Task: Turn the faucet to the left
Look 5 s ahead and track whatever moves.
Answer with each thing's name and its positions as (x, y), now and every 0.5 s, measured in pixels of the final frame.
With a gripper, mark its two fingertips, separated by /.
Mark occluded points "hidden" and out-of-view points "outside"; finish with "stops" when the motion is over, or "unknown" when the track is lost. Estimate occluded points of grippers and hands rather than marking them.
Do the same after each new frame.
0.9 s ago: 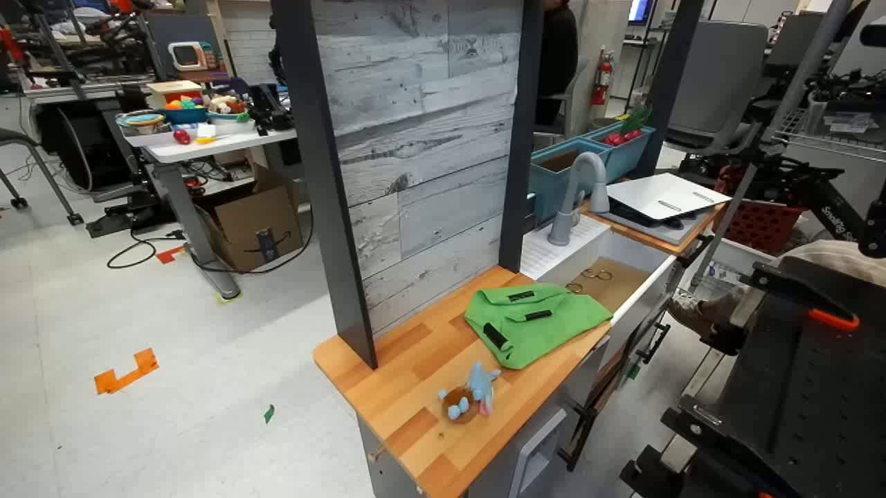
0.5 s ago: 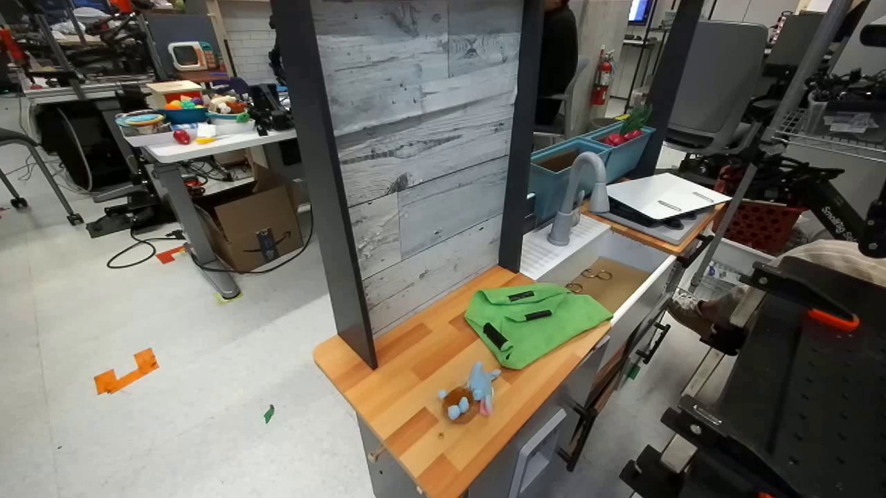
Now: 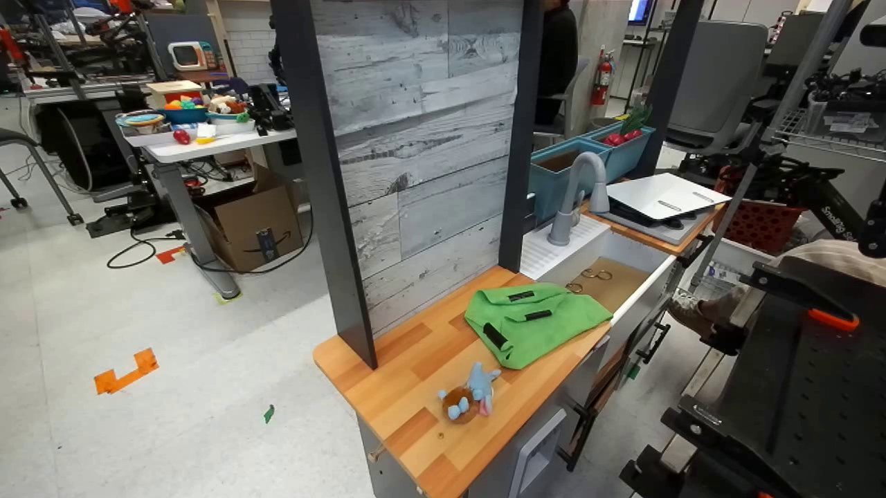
gripper: outside outside outside (707, 20)/(630, 3) (684, 84)/(621, 86) (686, 121)/(631, 128) (672, 153)/(622, 160) (635, 165)/(591, 172) (609, 175)/(588, 179) (602, 179)/(592, 181) (595, 182)/(584, 181)

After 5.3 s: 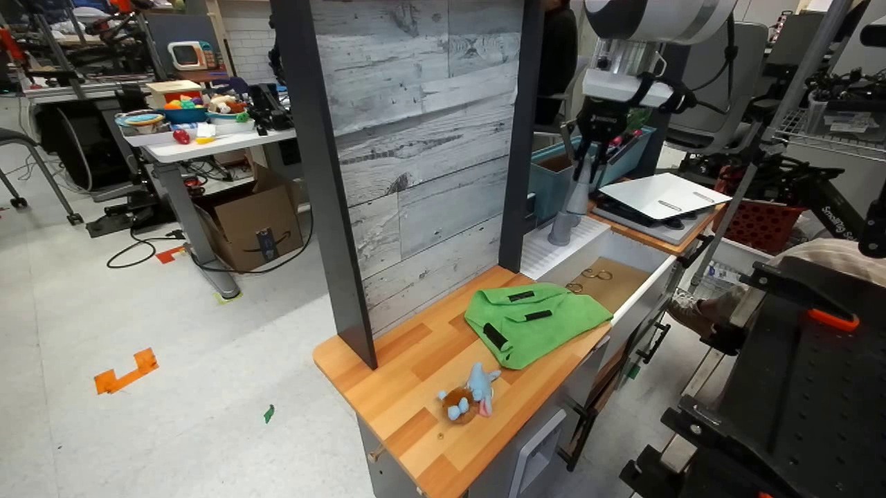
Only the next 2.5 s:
gripper: (589, 182)/(577, 181) (577, 181)/(566, 177) (567, 179)/(557, 174) (567, 167)/(546, 149) (593, 160)/(560, 129) (619, 184)/(570, 157)

